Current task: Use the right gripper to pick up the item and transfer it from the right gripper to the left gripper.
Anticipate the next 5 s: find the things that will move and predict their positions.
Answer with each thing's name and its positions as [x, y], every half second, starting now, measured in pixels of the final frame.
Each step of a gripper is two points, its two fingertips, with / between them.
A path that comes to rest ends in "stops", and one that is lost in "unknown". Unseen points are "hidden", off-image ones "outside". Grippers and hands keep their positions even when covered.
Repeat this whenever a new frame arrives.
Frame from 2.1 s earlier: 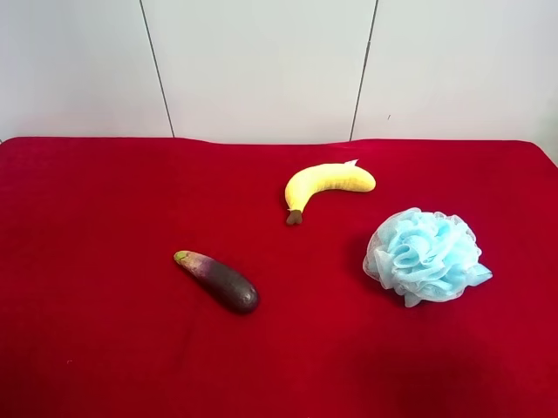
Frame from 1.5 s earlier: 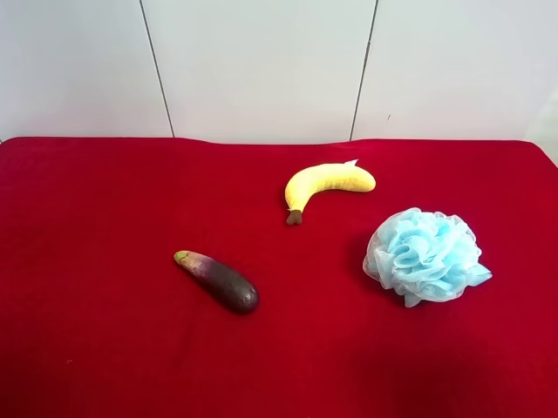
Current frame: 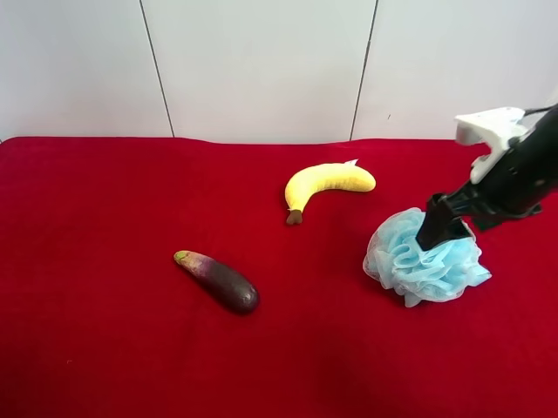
light blue bath pouf: [424, 256] [421, 257] [403, 249] [362, 187] [306, 137] [261, 116] [228, 92] [195, 68] [194, 70] [202, 76] [208, 79]
right gripper: [421, 246]/[430, 220] [398, 267]/[406, 237] [398, 255]/[401, 244] [369, 199]/[372, 190] [318, 158]/[322, 149] [274, 142]/[280, 132] [242, 121]/[248, 112] [210, 100]/[216, 91] [206, 106]/[211, 96] [211, 113]/[215, 102] [216, 112]/[220, 102]
left gripper: outside outside outside outside outside outside outside [232, 77]/[194, 55] [238, 88]/[200, 62] [241, 95]/[204, 66] [231, 84]/[206, 61]

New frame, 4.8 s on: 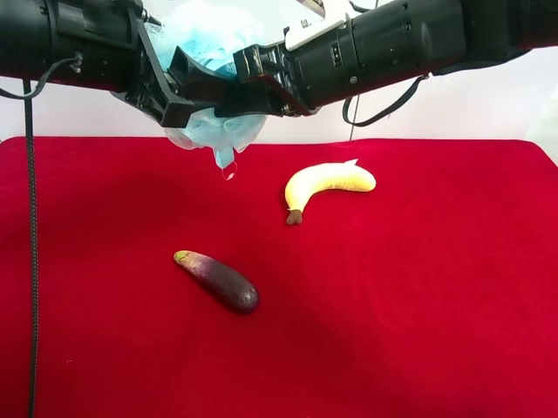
light blue bath pouf: [208, 76] [208, 84] [208, 84] [203, 75] [208, 75] [208, 75] [208, 75] [210, 78] [196, 129] [183, 178] [192, 172]
right gripper: [215, 110]/[220, 99] [216, 118]/[221, 107] [217, 118]/[221, 107] [203, 137]/[239, 101] [288, 115]/[316, 86] [466, 266]/[512, 193] [555, 365]/[556, 283] outside outside outside outside
left gripper: [237, 91]/[203, 61] [218, 70]/[211, 61] [218, 69]/[211, 61] [209, 58]/[204, 50] [208, 57]/[203, 50] [208, 57]/[203, 50] [208, 57]/[203, 50] [209, 57]/[204, 51] [199, 111]/[199, 105] [190, 163]/[195, 157] [201, 160]/[207, 154]

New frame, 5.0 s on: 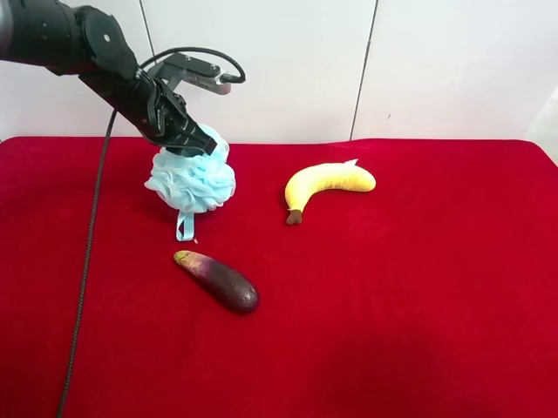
light blue bath pouf: [192, 172] [201, 174] [201, 177] [201, 177] [201, 178] [199, 182] [191, 187] [179, 177] stops
left gripper: [201, 160]/[207, 154] [211, 164]/[218, 158] [201, 169]/[230, 169] [200, 168]/[230, 168] [200, 169]/[229, 170] [192, 174]/[221, 177] [160, 176]/[190, 181] [111, 167]/[141, 173] [16, 232]/[25, 219] outside outside

